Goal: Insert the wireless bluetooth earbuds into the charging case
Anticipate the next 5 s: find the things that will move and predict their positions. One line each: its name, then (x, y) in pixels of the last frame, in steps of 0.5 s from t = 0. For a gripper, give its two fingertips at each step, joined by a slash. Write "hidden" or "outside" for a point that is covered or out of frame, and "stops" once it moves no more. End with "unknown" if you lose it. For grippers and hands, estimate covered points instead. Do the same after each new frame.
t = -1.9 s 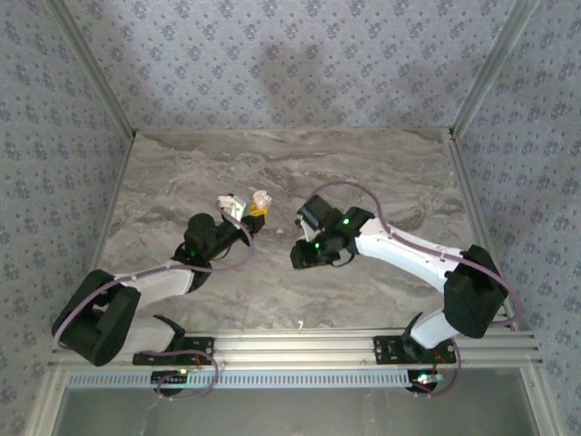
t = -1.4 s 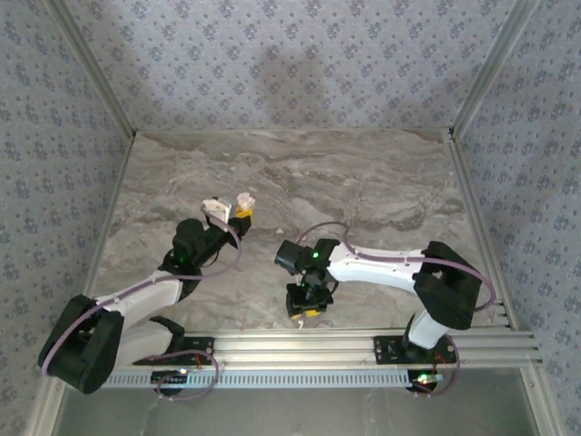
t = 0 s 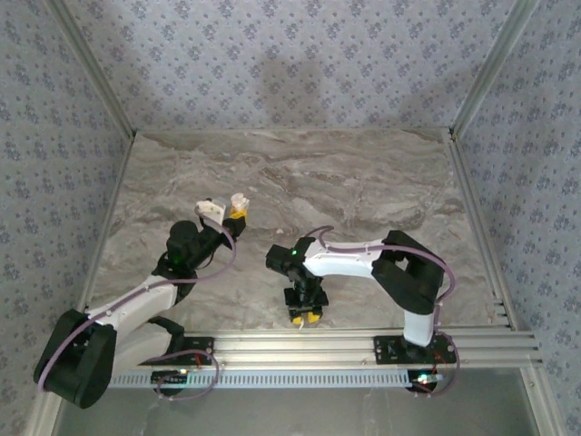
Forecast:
white round charging case: (240, 202) (240, 202) (240, 204) (245, 209) (257, 216) (272, 215) (277, 212) (277, 212) (277, 212) hidden hidden
white earbud: (300, 325) (301, 324) (303, 324) (304, 315) (298, 285) hidden (284, 213) hidden hidden hidden hidden
robot's left gripper: (240, 208)/(245, 210) (240, 208)/(244, 210) (240, 210)/(245, 212) (242, 212)/(247, 215) (256, 223)/(260, 226) (272, 221)/(275, 226) (276, 217)/(279, 222) stops
robot's right gripper: (300, 321)/(311, 320) (299, 320)/(308, 319) (300, 321)/(308, 320) (302, 320)/(309, 319) (297, 272)/(303, 271) (293, 227)/(299, 224) (287, 215)/(292, 211) (279, 209)/(284, 204) (277, 212)/(282, 207) (278, 214)/(282, 208) (277, 219)/(281, 213)

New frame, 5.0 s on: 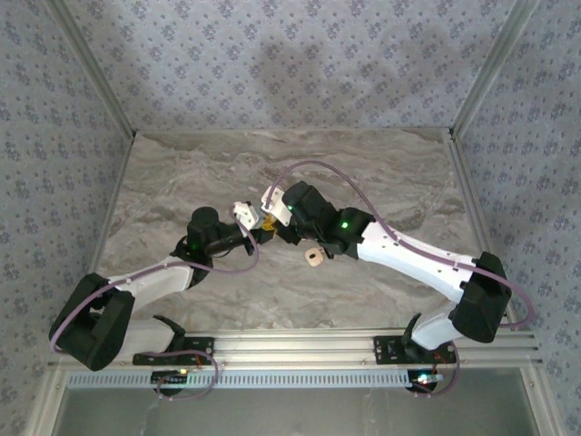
white round charging case: hidden (276, 212) (277, 212) (277, 212) (278, 212) (278, 211) (276, 210) (276, 210) (276, 211) (280, 214) (286, 224)
white earbud: hidden hidden hidden hidden (282, 213) (281, 214) (279, 214) (277, 214) (276, 215) (281, 217) (287, 227)
robot's left gripper: (277, 218)/(279, 223) (277, 217)/(279, 222) (277, 217)/(279, 221) (277, 217)/(279, 221) (277, 216)/(279, 221) (276, 216)/(279, 221) (276, 215)/(279, 220) (275, 216)/(278, 221) (275, 216)/(278, 221) (276, 216)/(278, 221) (283, 228)/(285, 234)
robot's right gripper: (277, 220)/(281, 213) (272, 224)/(281, 212) (269, 217)/(281, 204) (288, 213)/(294, 210) (287, 213)/(290, 212) (284, 215)/(288, 214) (282, 216)/(285, 216) (279, 217)/(281, 216) (276, 214)/(279, 214) (280, 212)/(285, 210) (302, 219)/(309, 202)

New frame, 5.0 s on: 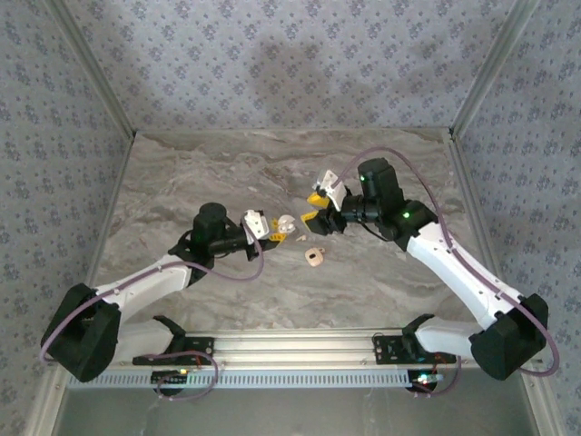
white round charging case: (286, 224) (288, 228) (288, 229) (289, 232) (287, 232) (286, 232) (319, 231) (352, 236) (366, 233) stops
robot's left gripper: (283, 228)/(285, 234) (284, 232)/(286, 238) (285, 232)/(286, 238) (285, 231)/(286, 237) (285, 230)/(286, 236) (285, 231)/(286, 237) (276, 214)/(287, 239) (275, 217)/(287, 239) (273, 216)/(286, 237) (274, 220)/(286, 240) (278, 215)/(291, 229)
robot's right gripper: (302, 218)/(309, 202) (296, 240)/(295, 212) (295, 245)/(292, 223) (302, 241)/(300, 222) (292, 239)/(289, 223) (289, 234)/(288, 229) (320, 230)/(320, 226) (353, 235)/(353, 232) (367, 232)/(368, 229) (369, 232)/(370, 229) (370, 229)/(373, 222)

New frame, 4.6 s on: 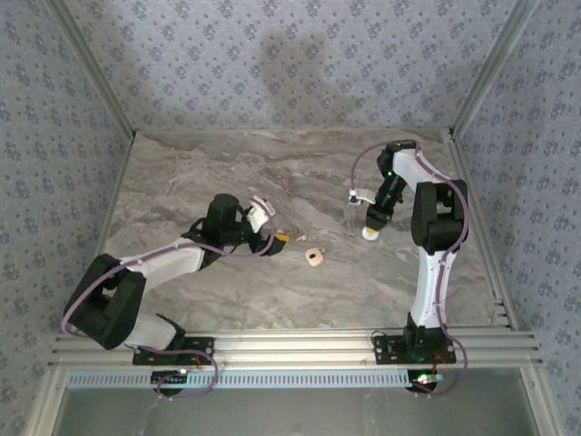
pink charging case: (314, 257) (314, 257) (314, 257) (314, 257) (314, 257) (314, 257) (314, 257) (314, 257) hidden hidden (297, 246)
robot's left gripper: (276, 219)/(288, 238) (278, 214)/(292, 227) (285, 217)/(302, 226) (301, 235)/(318, 247) (305, 244)/(321, 258) (302, 247)/(317, 262) (302, 249)/(317, 264) (303, 251)/(318, 267) (303, 251)/(316, 264) (301, 254)/(311, 265) (293, 244)/(302, 256)
robot's right gripper: (370, 231)/(371, 228) (370, 227)/(373, 219) (361, 201)/(373, 191) (362, 209)/(381, 214) (364, 215)/(383, 222) (358, 215)/(379, 222) (359, 215)/(380, 223) (357, 215)/(378, 222) (356, 215)/(377, 222) (350, 216)/(369, 223) (341, 220)/(357, 226)

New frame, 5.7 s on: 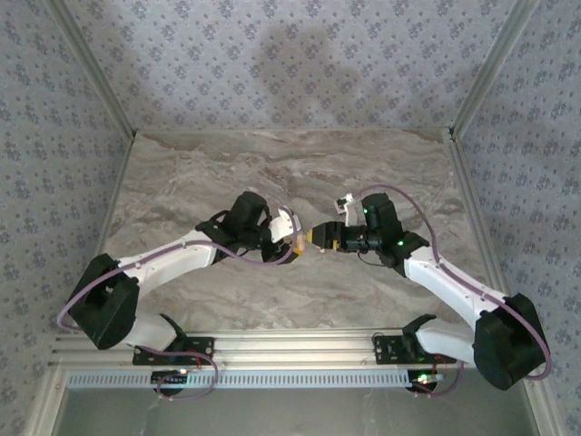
robot's left gripper: (295, 237)/(300, 252) (295, 236)/(300, 251) (295, 234)/(299, 249) (289, 226)/(296, 249) (288, 235)/(287, 259) (291, 245)/(288, 262) (292, 250)/(290, 259) (294, 249)/(293, 255) (298, 241)/(298, 247) (298, 238)/(297, 252) (298, 239)/(297, 252)
robot's right gripper: (308, 236)/(318, 239) (296, 240)/(305, 242) (294, 240)/(300, 241) (307, 243)/(311, 241) (309, 254)/(310, 247) (302, 259)/(301, 252) (299, 259)/(298, 251) (309, 257)/(311, 239) (306, 252)/(307, 237) (307, 246)/(307, 240) (304, 248)/(304, 242)

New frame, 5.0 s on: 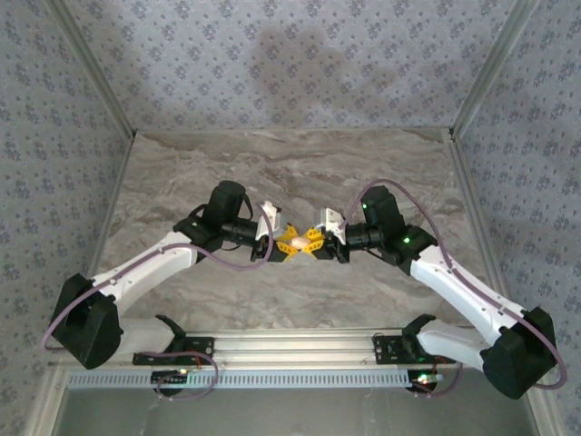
pink charging case: (300, 243) (301, 242) (301, 241) (289, 232) (272, 217) (263, 209) stops
pink earbud: hidden hidden (320, 250) (320, 250) hidden hidden hidden (316, 237) stops
robot's left gripper: (298, 240)/(297, 252) (299, 243)/(298, 250) (298, 245)/(298, 251) (285, 235)/(286, 240) (266, 219)/(269, 223) (261, 216)/(264, 220) stops
robot's right gripper: (304, 248)/(304, 242) (307, 247)/(308, 234) (314, 233)/(317, 219) (321, 219)/(332, 216) (310, 244)/(323, 249) (302, 254)/(317, 260) (307, 244)/(322, 249) (309, 225)/(323, 230) (315, 234)/(326, 237) stops

